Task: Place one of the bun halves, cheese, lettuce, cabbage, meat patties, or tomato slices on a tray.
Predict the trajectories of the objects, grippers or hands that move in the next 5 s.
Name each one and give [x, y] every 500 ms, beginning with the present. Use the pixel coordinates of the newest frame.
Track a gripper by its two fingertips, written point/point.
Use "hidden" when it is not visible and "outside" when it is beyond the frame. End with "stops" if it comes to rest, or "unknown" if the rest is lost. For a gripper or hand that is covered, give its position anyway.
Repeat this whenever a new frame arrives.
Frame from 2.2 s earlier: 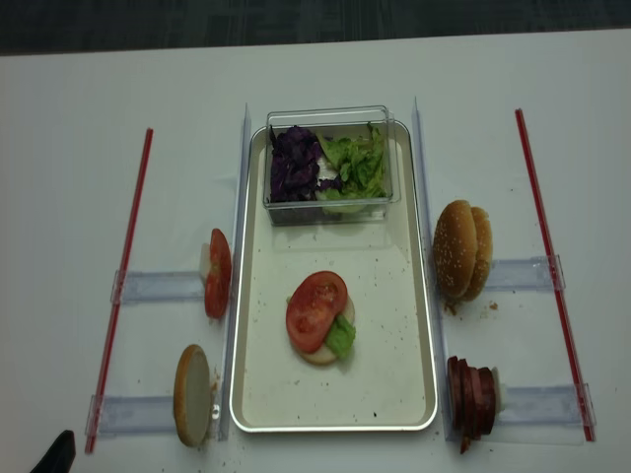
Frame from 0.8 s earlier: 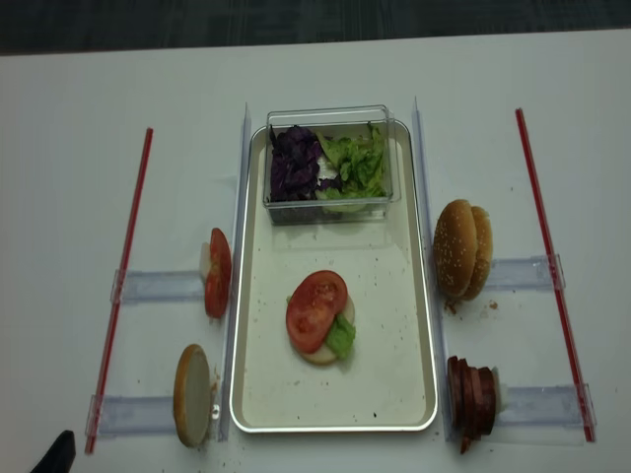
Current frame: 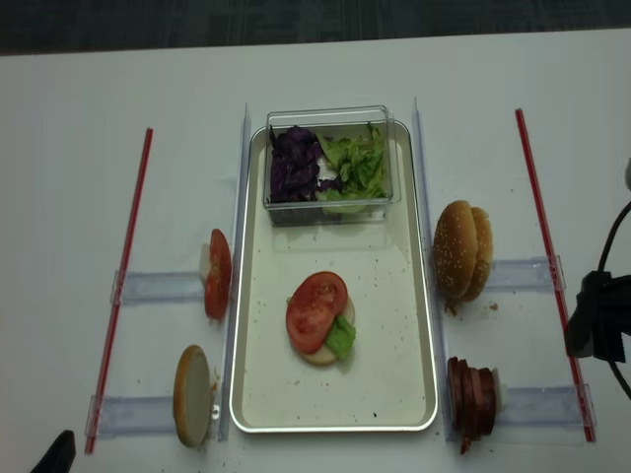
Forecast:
right gripper: [569, 353]/[576, 356] [556, 355]/[566, 356] [552, 345]/[563, 346] [547, 347]/[557, 349] [536, 355]/[546, 356] [516, 372]/[526, 373] [496, 392]/[506, 393] [466, 438]/[479, 438] [447, 469]/[473, 471] [441, 457]/[471, 459] [432, 436]/[466, 437]

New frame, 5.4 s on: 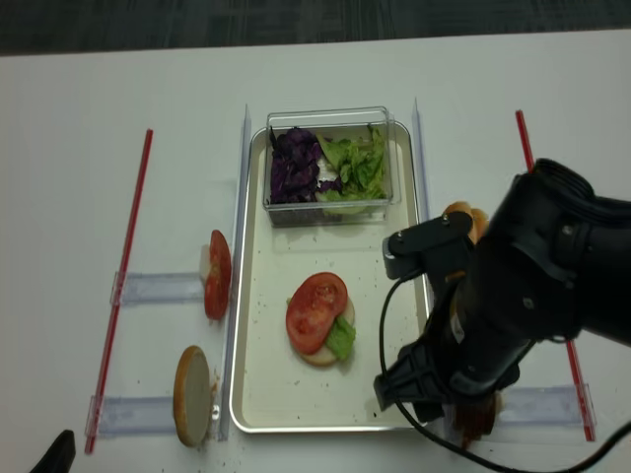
right gripper: [425, 421]/[463, 421] [423, 409]/[465, 406] [420, 403]/[465, 399] [418, 396]/[463, 393] [418, 390]/[462, 387] [418, 387]/[461, 385] [417, 386]/[460, 385] [421, 391]/[461, 388] [434, 393]/[463, 389] [442, 392]/[463, 389] [450, 391]/[463, 389]

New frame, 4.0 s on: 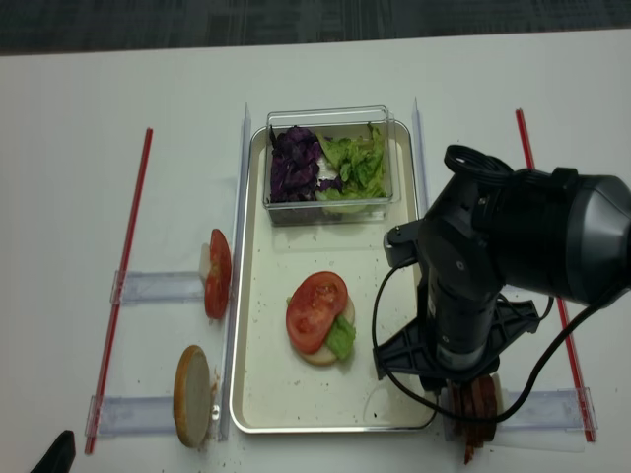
right gripper: [435, 393]/[463, 389] [443, 392]/[463, 389] [450, 391]/[463, 389] [454, 390]/[463, 389] [455, 390]/[463, 389] [455, 390]/[464, 389] [454, 390]/[464, 390] [452, 388]/[462, 388] [450, 379]/[460, 379] [453, 373]/[462, 373] [453, 373]/[462, 373]

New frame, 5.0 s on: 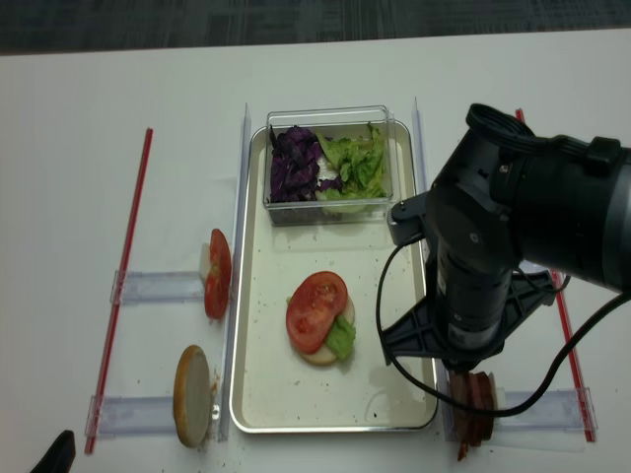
round meat slice: [457, 387] [451, 372] [445, 363] [439, 361] [411, 342] [394, 308] [368, 299] [360, 298] [341, 293] [324, 289] [318, 318]
right gripper: [453, 373]/[462, 373] [445, 358]/[455, 357] [439, 348]/[449, 347] [434, 346]/[444, 345] [410, 328]/[419, 327] [395, 294]/[403, 294] [370, 289]/[377, 288] [362, 287]/[369, 286] [343, 282]/[349, 283] [326, 275]/[331, 278] [320, 300]/[325, 304]

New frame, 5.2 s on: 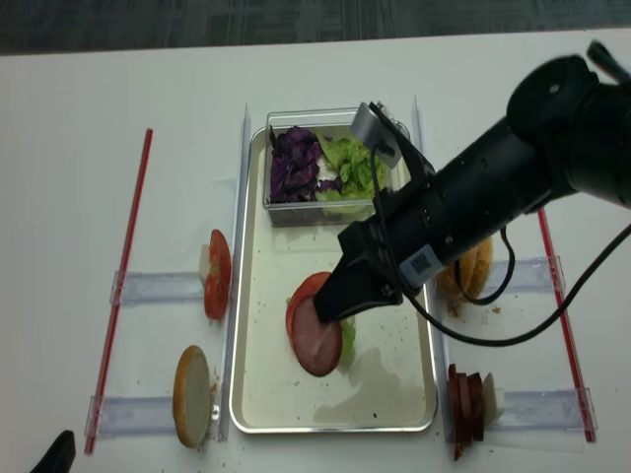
round meat slice: [317, 336] [311, 338] [314, 314] [314, 315] [314, 314] [315, 314] [316, 314] [318, 313] stops
right gripper: [319, 316]/[324, 320] [315, 320]/[320, 324] [320, 300]/[324, 305] [320, 301]/[324, 306] [319, 301]/[323, 305] [321, 301]/[325, 306] [322, 302]/[326, 307] [324, 300]/[327, 305] [324, 300]/[328, 305] [323, 299]/[329, 306] [320, 294]/[334, 306]

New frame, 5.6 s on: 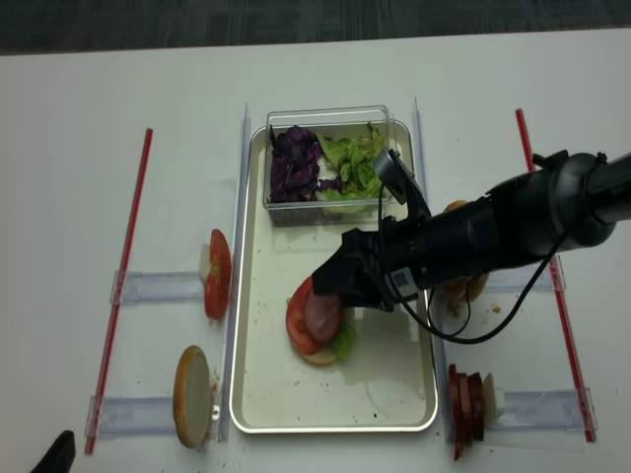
right gripper: [314, 287]/[343, 305] [312, 285]/[346, 306] [312, 283]/[347, 305] [315, 280]/[350, 299] [317, 275]/[353, 290] [329, 261]/[364, 269] [341, 247]/[374, 248] [390, 253]/[420, 243] [451, 260]/[480, 242] [477, 256]/[506, 237] [490, 249]/[519, 232]

